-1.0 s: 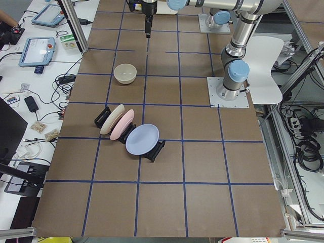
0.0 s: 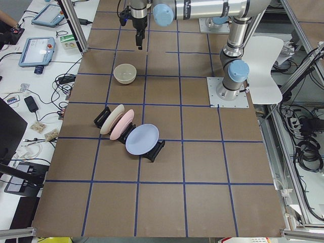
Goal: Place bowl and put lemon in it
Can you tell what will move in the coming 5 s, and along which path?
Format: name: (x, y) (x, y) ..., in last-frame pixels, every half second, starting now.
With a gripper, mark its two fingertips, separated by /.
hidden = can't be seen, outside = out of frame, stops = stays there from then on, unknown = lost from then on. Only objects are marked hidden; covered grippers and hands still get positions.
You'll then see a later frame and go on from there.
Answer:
cream bowl: (125, 74) (125, 74) (125, 74) (125, 72) (126, 69) (131, 60) (139, 48) (143, 44) stops
yellow lemon: hidden hidden (143, 3) (143, 3) (143, 3) hidden hidden (142, 2) (141, 8) (140, 20) (138, 32)
right black gripper: (140, 50)/(140, 46) (130, 69)/(129, 64) (120, 88)/(120, 82) (121, 86)/(121, 81) (121, 81)/(121, 78) (127, 71)/(127, 69) (137, 57)/(137, 54) (141, 53)/(141, 50) (142, 51)/(142, 48) (143, 47)/(143, 44) (143, 44)/(143, 40)
left black gripper: outside outside outside outside (144, 6)/(142, 3) outside outside (140, 4)/(143, 1) (139, 11)/(142, 7) (138, 22)/(141, 19) (136, 34)/(139, 30)

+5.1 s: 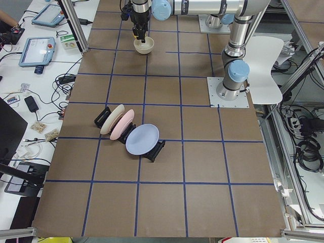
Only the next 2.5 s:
yellow lemon: (138, 34) (142, 41) (144, 45) stops
right black gripper: (143, 43)/(143, 39) (146, 43)/(146, 40) (148, 43)/(148, 40) stops
left black gripper: (136, 36)/(139, 33) (140, 44)/(143, 40) (142, 46)/(145, 42) (141, 46)/(145, 42) outside outside

